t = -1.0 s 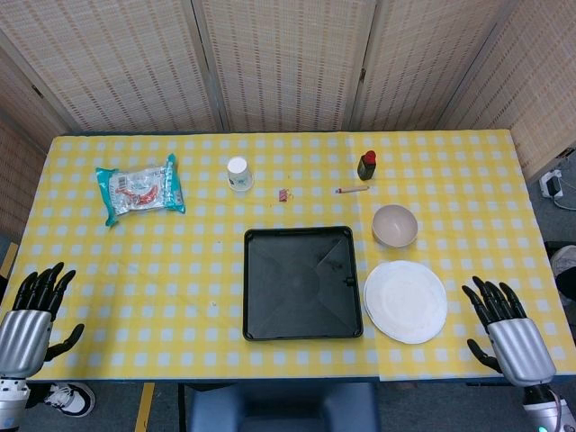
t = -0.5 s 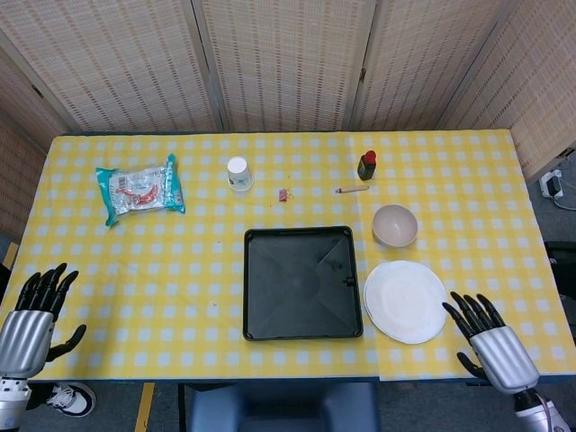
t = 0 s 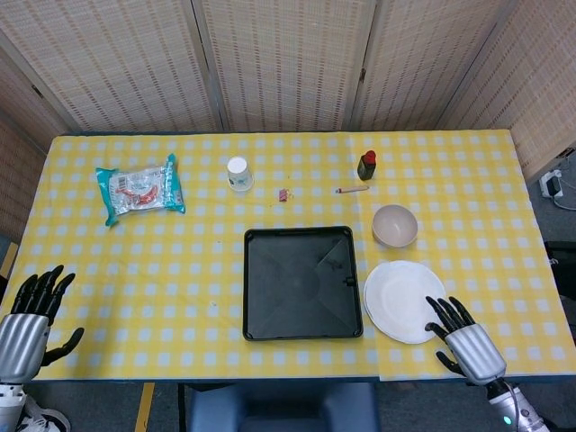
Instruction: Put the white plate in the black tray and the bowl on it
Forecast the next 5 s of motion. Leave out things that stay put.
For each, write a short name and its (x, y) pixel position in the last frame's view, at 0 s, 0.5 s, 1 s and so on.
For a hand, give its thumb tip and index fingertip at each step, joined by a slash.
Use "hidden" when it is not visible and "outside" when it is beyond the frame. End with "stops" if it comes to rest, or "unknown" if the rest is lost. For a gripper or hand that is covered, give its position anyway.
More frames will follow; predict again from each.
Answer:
white plate: (406, 301) (406, 301) (403, 298) (401, 295) (407, 296) (384, 282) (324, 273) (294, 270) (294, 273) stops
left robot hand: (82, 329)/(74, 274) (79, 329)/(70, 274) (79, 328)/(70, 274) (76, 327)/(66, 273) (76, 327)/(66, 273) (74, 326)/(63, 272) (65, 323)/(51, 269) (62, 322)/(47, 267) (65, 324)/(51, 268) (67, 324)/(52, 268) (71, 325)/(57, 269)
right robot hand: (438, 353)/(427, 328) (429, 347)/(420, 327) (421, 337)/(416, 328) (419, 329)/(416, 325) (429, 314)/(427, 309) (410, 297)/(406, 291) (349, 280)/(344, 275) (321, 279)/(316, 276) (325, 283)/(315, 268) (343, 293)/(325, 258) (384, 277)/(372, 237)

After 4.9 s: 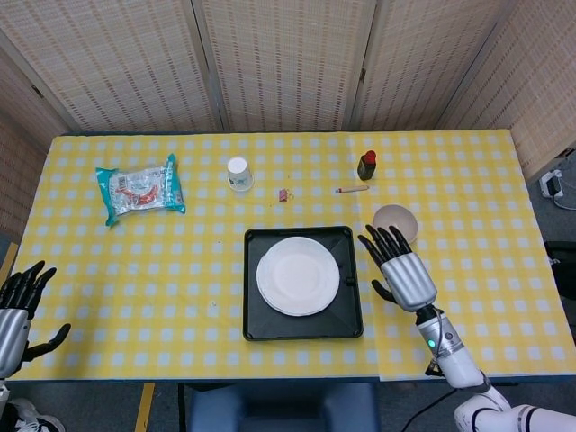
beige bowl: (394, 226) (394, 226) (394, 226) (393, 225) (388, 222) (358, 232) (317, 254) (301, 266) (302, 271) stops
left robot hand: (69, 325)/(55, 269) (78, 326)/(68, 270) (77, 325)/(67, 269) (76, 325)/(65, 269) (77, 325)/(66, 269) (75, 326)/(65, 270) (60, 326)/(44, 269) (55, 326)/(37, 270) stops
right robot hand: (373, 282)/(359, 237) (427, 258)/(422, 238) (409, 253)/(406, 238) (399, 248)/(399, 240) (392, 247)/(393, 242) (366, 257)/(366, 253) (327, 277)/(327, 273) (313, 289)/(312, 284) (316, 294)/(315, 289) (319, 293)/(306, 276) (351, 298)/(330, 254)

